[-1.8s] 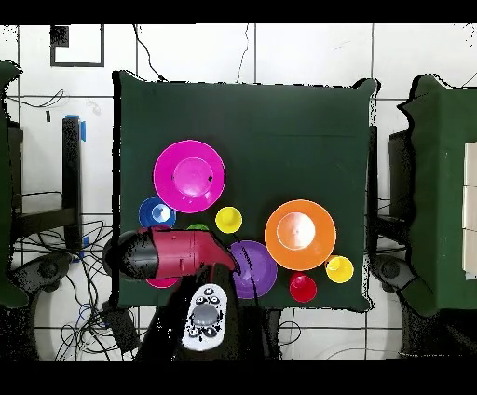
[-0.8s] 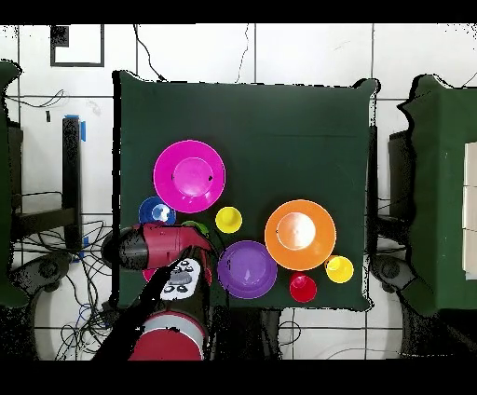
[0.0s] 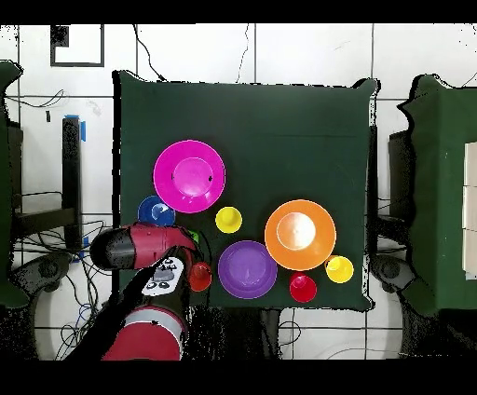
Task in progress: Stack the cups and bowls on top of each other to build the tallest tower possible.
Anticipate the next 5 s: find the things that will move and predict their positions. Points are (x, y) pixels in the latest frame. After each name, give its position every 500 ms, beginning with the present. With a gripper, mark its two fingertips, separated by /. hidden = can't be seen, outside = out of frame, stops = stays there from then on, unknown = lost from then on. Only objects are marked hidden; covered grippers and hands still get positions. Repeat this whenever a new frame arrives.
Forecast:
green cup: (183, 238) hidden hidden hidden hidden hidden (216, 245) stops
gripper: (156, 228)/(169, 232) (163, 218)/(177, 223) (174, 225)/(188, 231) (177, 227)/(191, 232) (168, 224)/(182, 229) (163, 216)/(178, 220) (154, 211)/(168, 214) (149, 205)/(164, 208) (146, 194)/(161, 197) (145, 183)/(160, 186) (145, 173)/(160, 175)

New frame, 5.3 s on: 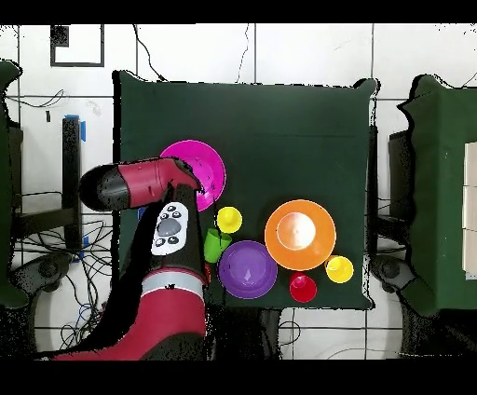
gripper: (148, 167)/(163, 169) (162, 161)/(176, 164) (179, 154)/(193, 158) (179, 156)/(193, 159) (177, 153)/(191, 156) (175, 151)/(190, 154) (173, 148)/(187, 151) (169, 148)/(184, 151) (161, 152)/(176, 154) (158, 156)/(172, 158) (163, 161)/(177, 162)

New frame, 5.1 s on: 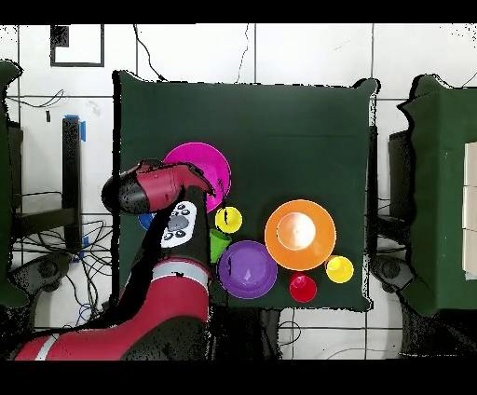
large magenta bowl: (196, 178) (198, 179) (201, 178) (205, 174) (209, 168) (203, 160) (193, 153) (180, 147) (164, 141) (148, 142) (134, 149)
gripper: (164, 161)/(178, 163) (166, 167)/(179, 168) (175, 171)/(177, 171) (178, 167)/(179, 167) (182, 156)/(184, 156) (175, 151)/(176, 152) (162, 144)/(163, 144) (146, 138)/(147, 138) (134, 133)/(135, 133) (120, 132)/(121, 133) (107, 141)/(108, 141)

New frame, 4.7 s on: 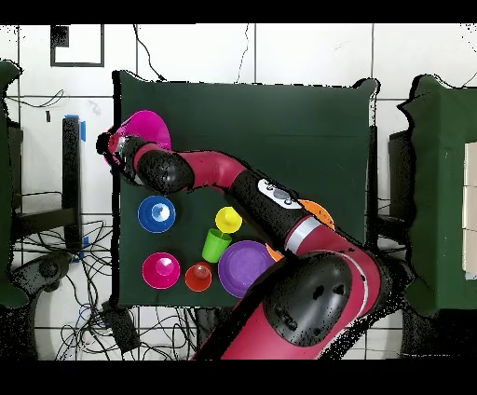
large magenta bowl: (142, 144) (129, 153) (123, 163) (123, 166) (127, 169) (132, 169) (134, 168) (123, 175) (120, 179) (127, 180) (135, 177)
gripper: (115, 135)/(116, 135) (103, 144)/(104, 144) (97, 151)/(98, 152) (100, 150)/(101, 150) (108, 154)/(109, 154) (120, 156)/(120, 156) (124, 159)/(124, 159) (112, 169)/(112, 169) (109, 177)/(110, 177) (118, 178)/(119, 178) (128, 175)/(128, 175)

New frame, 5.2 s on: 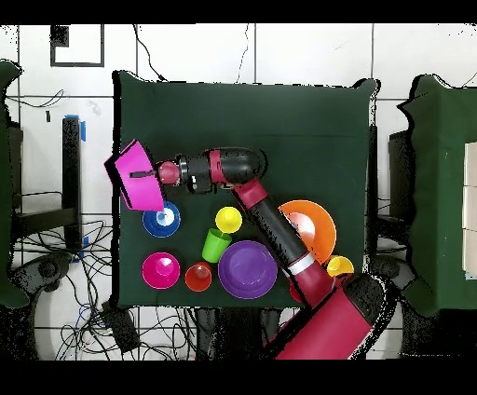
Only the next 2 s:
large magenta bowl: (138, 177) (143, 180) (158, 168) (160, 172) (164, 169)
gripper: (132, 174)/(132, 174) (138, 177)/(139, 177) (144, 179)/(145, 179) (151, 174)/(152, 174) (155, 170)/(156, 170)

